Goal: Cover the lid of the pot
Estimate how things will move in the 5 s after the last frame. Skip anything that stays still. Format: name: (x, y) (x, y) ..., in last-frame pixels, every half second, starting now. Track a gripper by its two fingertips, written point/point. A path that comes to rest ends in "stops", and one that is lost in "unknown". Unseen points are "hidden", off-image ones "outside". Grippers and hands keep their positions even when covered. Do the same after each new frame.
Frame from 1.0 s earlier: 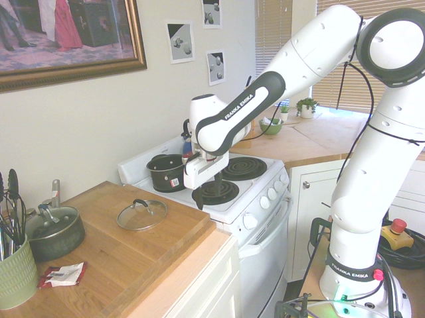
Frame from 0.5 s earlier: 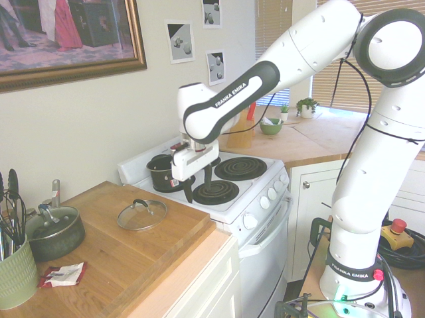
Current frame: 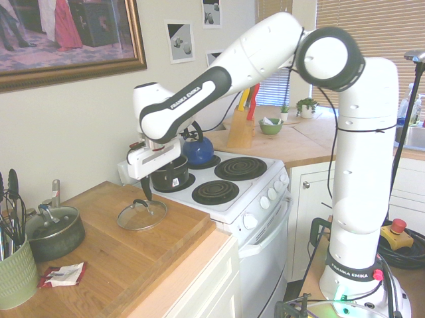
glass lid with black handle: (142, 215) (142, 215) (142, 215) (142, 215) (142, 215) (140, 213) (144, 189) (157, 163) (165, 154) (163, 157) (166, 162)
robot gripper: (149, 201)/(170, 185) (130, 209)/(151, 194) (129, 213)/(150, 198) (136, 213)/(149, 202) (137, 211)/(145, 206) (136, 209)/(142, 205) (140, 184)/(146, 182) (153, 158)/(159, 156) (160, 149)/(166, 147) (158, 152)/(164, 150) (161, 157)/(167, 155)

